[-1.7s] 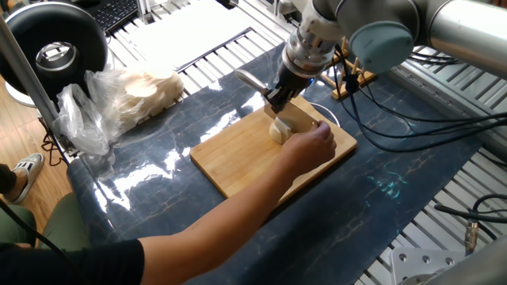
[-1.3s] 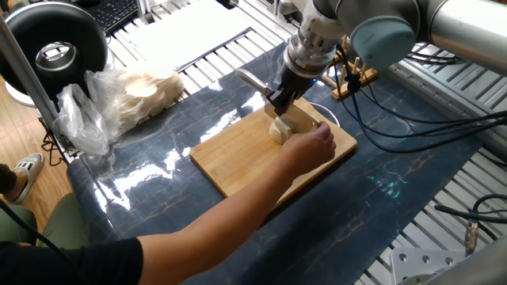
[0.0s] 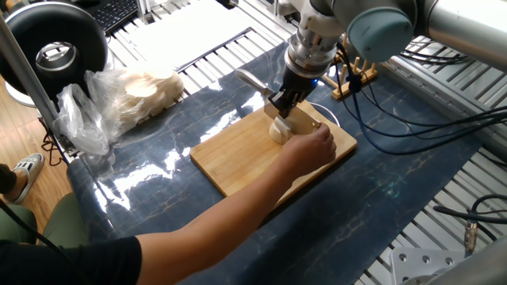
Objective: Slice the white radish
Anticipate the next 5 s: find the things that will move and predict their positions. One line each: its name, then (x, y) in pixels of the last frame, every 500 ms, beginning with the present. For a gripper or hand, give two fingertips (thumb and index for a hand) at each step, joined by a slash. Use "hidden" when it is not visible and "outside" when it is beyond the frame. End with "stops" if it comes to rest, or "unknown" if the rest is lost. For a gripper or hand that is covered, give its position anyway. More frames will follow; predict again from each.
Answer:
human hand on the right: (313, 131)/(322, 123) (312, 133)/(321, 126) (311, 136)/(320, 129) (311, 139)/(319, 132) (309, 142)/(318, 135) (308, 142)/(318, 136) (307, 142)/(317, 136) (306, 139)/(316, 134) (305, 135)/(315, 131) (303, 131)/(314, 129) (308, 128)/(316, 127)
gripper: (285, 116)/(285, 116) (285, 117)/(286, 116) (284, 116)/(284, 116) (282, 116)/(282, 116) (279, 115)/(280, 115) (277, 114)/(277, 113) (275, 113)/(275, 113) (271, 116)/(272, 116) (272, 116)/(273, 115) (277, 115)/(278, 115) (279, 115)/(280, 115)

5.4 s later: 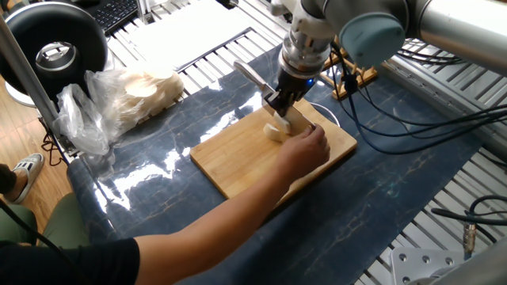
steel cleaver: (278, 107) (280, 105) (282, 101) (284, 98) stops
white radish slice: (281, 123) (284, 122) (285, 119) (287, 114) (288, 108) (288, 108) (288, 107) (288, 107) (288, 108) (287, 110) (287, 112)
human hand on the right: (310, 127)/(318, 125) (311, 127)/(319, 123) (313, 126)/(322, 122) (311, 129)/(322, 123) (268, 107)/(282, 77) (211, 128)/(213, 114) (155, 150)/(144, 151) (121, 166)/(104, 173) (120, 172)/(107, 171) stops
human hand on the left: outside outside outside outside (45, 252)/(32, 245) (42, 252)/(29, 252) (38, 252)/(26, 259) (36, 252)/(24, 263) stops
gripper: (280, 114)/(281, 114) (282, 113)/(282, 112) (284, 109)/(284, 109) (285, 105)/(285, 105) (285, 100)/(285, 100) (283, 95)/(283, 95) (287, 96)/(287, 96) (286, 99)/(287, 99) stops

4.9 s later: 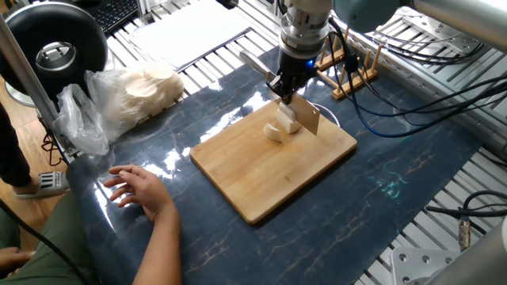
white radish slice: (287, 112) (287, 113) (287, 113) (287, 113) (288, 113) (286, 115) (273, 123) stops
human hand on the right: (121, 173)/(109, 170) (121, 173)/(108, 170) (120, 173)/(107, 171) (120, 173)/(107, 171) (172, 156)/(171, 151) (266, 130)/(278, 122) (211, 151)/(223, 144) (175, 163)/(185, 157) (144, 173)/(152, 168) stops

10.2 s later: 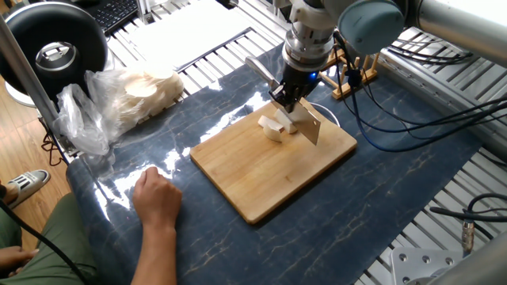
steel cleaver: (287, 106) (286, 107) (286, 108) (285, 109) (285, 109) (284, 110) (284, 110) (280, 110) (274, 108) stops
large white radish chunk: (288, 121) (288, 121) (288, 121) (288, 121) (288, 121) (288, 121) (288, 121) (281, 120) (272, 119) stops
gripper: (287, 110)/(288, 110) (286, 110)/(286, 110) (284, 111)/(284, 111) (282, 111)/(283, 111) (281, 112)/(281, 112) (280, 112)/(280, 112) (278, 112)/(279, 112) (276, 112)/(276, 112) stops

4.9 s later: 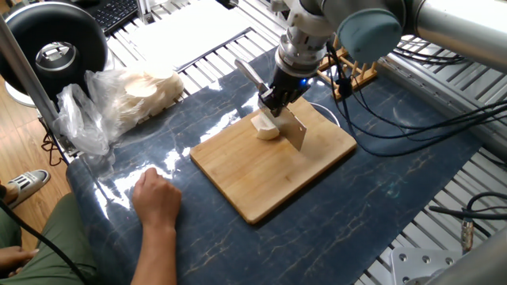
steel cleaver: (275, 110) (277, 109) (282, 106) (282, 105) (283, 103) (283, 101) stops
gripper: (274, 114)/(275, 114) (277, 113)/(277, 113) (282, 110)/(282, 110) (286, 106)/(286, 106) (284, 105)/(285, 105) (283, 106)/(283, 106) stops

